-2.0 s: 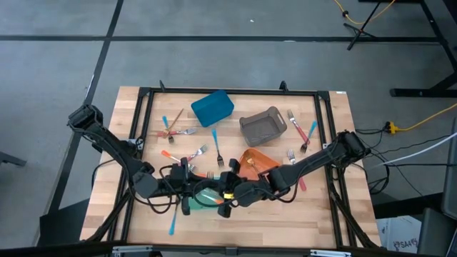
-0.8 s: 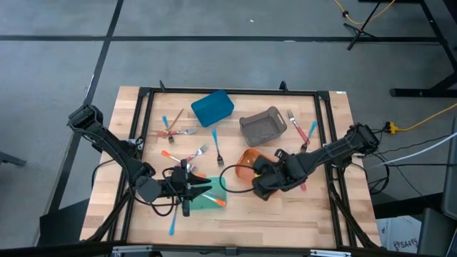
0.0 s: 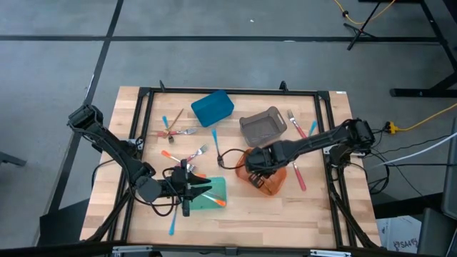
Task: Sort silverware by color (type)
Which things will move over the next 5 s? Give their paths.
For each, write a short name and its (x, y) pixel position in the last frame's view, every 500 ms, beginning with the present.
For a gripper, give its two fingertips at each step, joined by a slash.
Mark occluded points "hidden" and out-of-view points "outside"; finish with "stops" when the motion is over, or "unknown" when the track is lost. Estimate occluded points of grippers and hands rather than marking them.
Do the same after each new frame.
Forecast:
robot's left gripper: (212, 181)/(212, 187) (212, 181)/(212, 187) (212, 181)/(212, 187) (212, 181)/(212, 187) (212, 181)/(212, 187) (209, 187)/(209, 193) (200, 201)/(199, 206) (177, 215)/(179, 219) (172, 206)/(174, 208) (171, 209)/(174, 212) (176, 207)/(179, 209)
robot's right gripper: (263, 173)/(263, 172) (261, 174)/(262, 174) (261, 174)/(262, 174) (261, 174)/(262, 174) (259, 174)/(263, 170) (259, 174)/(263, 170) (259, 174)/(263, 170) (259, 174)/(263, 170) (257, 176)/(260, 172) (246, 173)/(249, 169) (238, 180)/(241, 175)

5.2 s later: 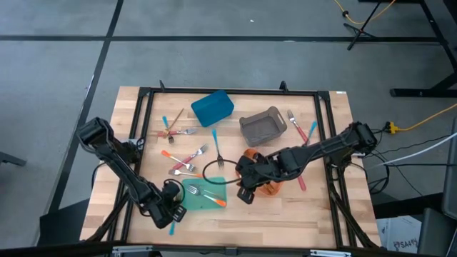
blue-handled fork: (174, 216) (173, 215) (171, 214) (168, 212) (163, 205) (173, 185) (185, 163) (196, 145) (203, 139) (206, 140) (206, 141)
robot's left gripper: (176, 207)/(179, 209) (175, 208)/(177, 209) (174, 207)/(174, 207) (172, 206)/(172, 206) (168, 201)/(168, 201) (174, 184)/(174, 184) (188, 145)/(188, 145) (198, 132)/(199, 132) (207, 134)/(207, 134) stops
robot's right gripper: (238, 184)/(240, 179) (238, 185)/(240, 180) (238, 185)/(240, 180) (239, 187)/(241, 182) (245, 185)/(247, 179) (254, 167)/(256, 161) (238, 148)/(240, 142) (212, 146)/(214, 140) (201, 144)/(204, 138) (205, 146)/(207, 140) (206, 141)/(210, 135)

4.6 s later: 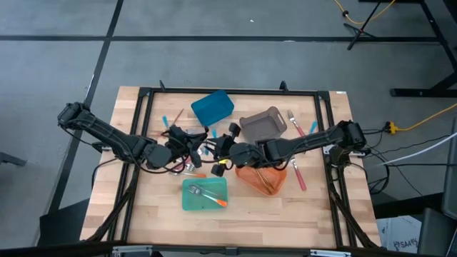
blue-handled fork: (206, 141) (206, 141) (208, 141) (209, 142) (210, 143) (211, 145) (214, 146) (216, 146) hidden hidden hidden
robot's left gripper: (207, 134)/(207, 134) (207, 133)/(207, 133) (207, 134)/(207, 134) (210, 138)/(211, 139) (211, 139)/(211, 140) (211, 139)/(211, 140) (211, 140)/(212, 140) stops
robot's right gripper: (205, 146)/(208, 140) (206, 141)/(210, 135) (206, 142)/(209, 136) (207, 143)/(210, 137) (207, 143)/(210, 137) (208, 141)/(209, 139) (209, 140)/(209, 140) (218, 136)/(218, 136) (253, 116)/(253, 116) (263, 122)/(263, 122) (261, 128)/(261, 128)

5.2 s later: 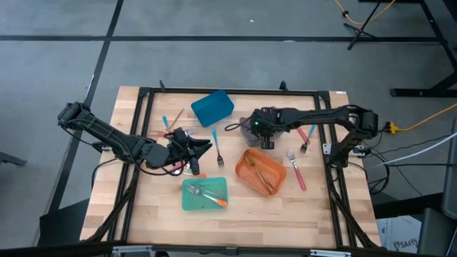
robot's right gripper: (261, 130)/(261, 130) (261, 132)/(261, 132) (259, 131)/(259, 131) (259, 133)/(259, 130) (259, 132)/(259, 130) (254, 128)/(254, 126) (265, 125)/(265, 122) (284, 138)/(284, 135) (299, 140)/(299, 137) (313, 143)/(312, 140) (310, 155)/(310, 152)

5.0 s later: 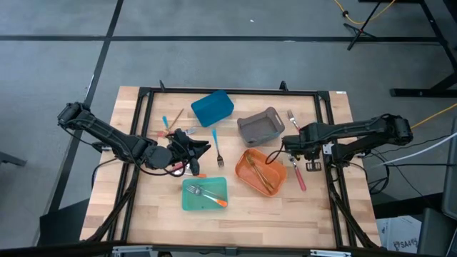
robot's right gripper: (310, 155)/(310, 152) (300, 163)/(302, 161) (299, 159)/(301, 157) (299, 159)/(302, 157) (297, 160)/(303, 156) (296, 160)/(301, 157) (293, 167)/(298, 164) (294, 168)/(300, 165) (294, 169)/(299, 166) stops

